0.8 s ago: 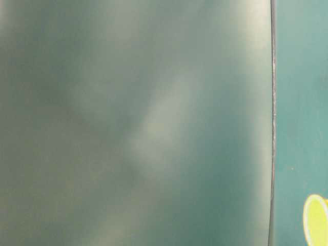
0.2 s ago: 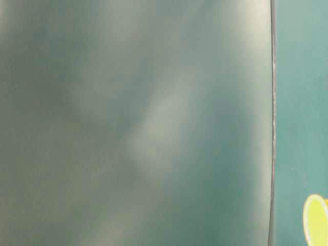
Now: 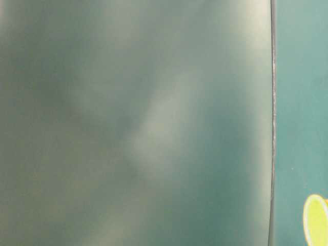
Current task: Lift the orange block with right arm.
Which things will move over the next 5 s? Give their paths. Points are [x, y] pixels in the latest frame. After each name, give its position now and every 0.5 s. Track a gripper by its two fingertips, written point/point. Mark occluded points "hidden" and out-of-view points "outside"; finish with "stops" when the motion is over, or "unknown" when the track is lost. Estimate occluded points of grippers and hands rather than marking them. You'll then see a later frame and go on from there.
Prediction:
black robot gripper: outside [30, 35]/[13, 25] [25, 146]/[7, 143] [22, 240]/[2, 243] outside outside outside outside outside outside outside

